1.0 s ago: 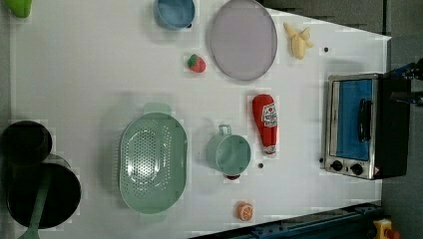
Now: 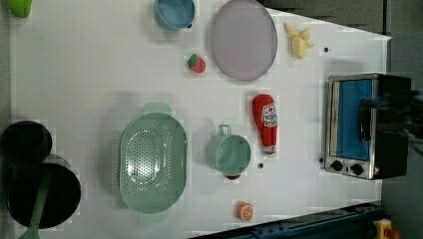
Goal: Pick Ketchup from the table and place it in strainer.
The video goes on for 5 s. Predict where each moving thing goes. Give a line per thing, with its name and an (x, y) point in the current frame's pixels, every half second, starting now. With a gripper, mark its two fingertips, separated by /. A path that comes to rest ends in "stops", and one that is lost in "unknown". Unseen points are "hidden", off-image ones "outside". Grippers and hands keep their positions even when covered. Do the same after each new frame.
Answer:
red plush ketchup bottle: (266, 122) (266, 122) (266, 122) (266, 124) (271, 127) (305, 127) (329, 121) (276, 136) (196, 158) (160, 169) (150, 161)
black robot gripper: (363, 104)/(368, 102) (310, 115)/(314, 115) (279, 114)/(283, 114) (265, 117)/(270, 118) (260, 122)/(266, 123) (292, 120)/(297, 121) (312, 114)/(318, 115) (259, 132)/(265, 136) (178, 153)/(184, 157) (143, 159)/(149, 162) (155, 146)/(159, 148)

